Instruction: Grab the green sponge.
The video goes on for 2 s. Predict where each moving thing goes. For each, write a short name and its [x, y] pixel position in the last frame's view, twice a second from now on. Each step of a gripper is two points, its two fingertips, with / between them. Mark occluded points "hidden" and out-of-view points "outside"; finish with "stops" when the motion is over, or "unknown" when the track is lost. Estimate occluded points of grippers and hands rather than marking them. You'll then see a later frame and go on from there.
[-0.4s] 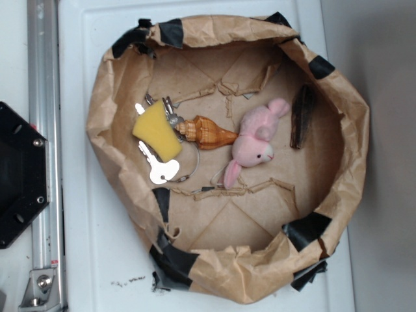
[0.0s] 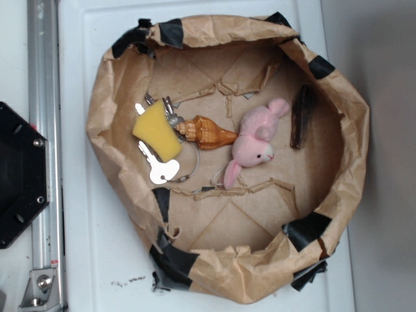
yellow-green sponge: [157, 131] hidden [157, 131] [167, 125] [181, 127]
pink plush bunny: [256, 138] [256, 138] [256, 138] [265, 135] [272, 125]
silver keys on wire ring: [163, 146] hidden [163, 146] [168, 151] [172, 152]
robot's right gripper: outside [144, 102]/[150, 194] [183, 97]/[183, 163] [177, 98]/[171, 153] [200, 116]/[197, 159]

